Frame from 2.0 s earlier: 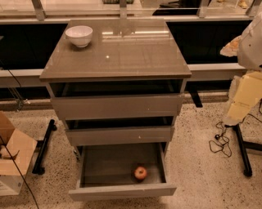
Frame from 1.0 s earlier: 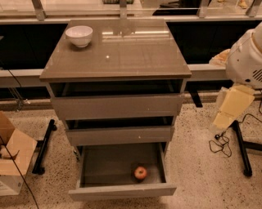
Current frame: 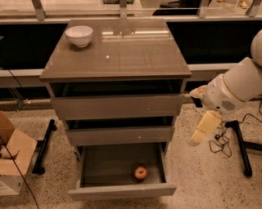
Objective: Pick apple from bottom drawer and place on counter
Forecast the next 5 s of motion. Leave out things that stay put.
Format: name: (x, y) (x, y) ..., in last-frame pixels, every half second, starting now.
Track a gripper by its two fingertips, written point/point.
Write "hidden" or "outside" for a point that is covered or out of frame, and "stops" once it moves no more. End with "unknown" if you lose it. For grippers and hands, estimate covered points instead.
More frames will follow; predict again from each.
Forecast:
robot gripper with yellow fingers: (191, 144)/(190, 94) (179, 153)/(184, 106) (168, 162)/(178, 120) (161, 169)/(173, 132) (157, 170)/(171, 135) (152, 171)/(167, 138) (146, 171)/(163, 142) (144, 173)/(160, 147) (143, 174)/(159, 152) (141, 175)/(157, 155) (136, 177)/(152, 157)

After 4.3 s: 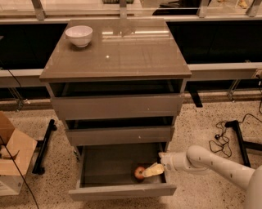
red apple: (140, 173) (140, 173) (140, 173) (140, 173) (140, 173) (140, 173) (140, 173) (143, 165) (147, 156) (145, 142) (143, 128)
robot gripper with yellow fingers: (143, 174)/(159, 154) (138, 176)/(154, 156) (132, 178)/(149, 158) (129, 179)/(145, 160) (131, 177)/(142, 165) (133, 176)/(139, 168) (134, 176)/(139, 168) (137, 168)/(142, 160) (142, 160)/(146, 149) (141, 149)/(143, 133) (139, 138)/(140, 116)

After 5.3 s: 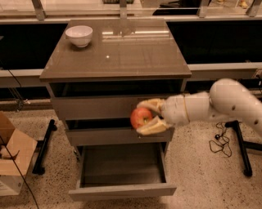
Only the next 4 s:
red apple: (142, 118) (142, 116) (141, 107) (138, 90) (134, 63) (130, 50) (126, 37) (129, 42) (133, 48)
robot gripper with yellow fingers: (138, 131)/(138, 105) (138, 128)/(138, 103) (137, 119)/(137, 94) (135, 102)/(133, 78) (132, 76)/(129, 51) (127, 62)/(125, 39) (122, 48)/(122, 27) (124, 51)/(126, 32) (128, 56)/(132, 39)

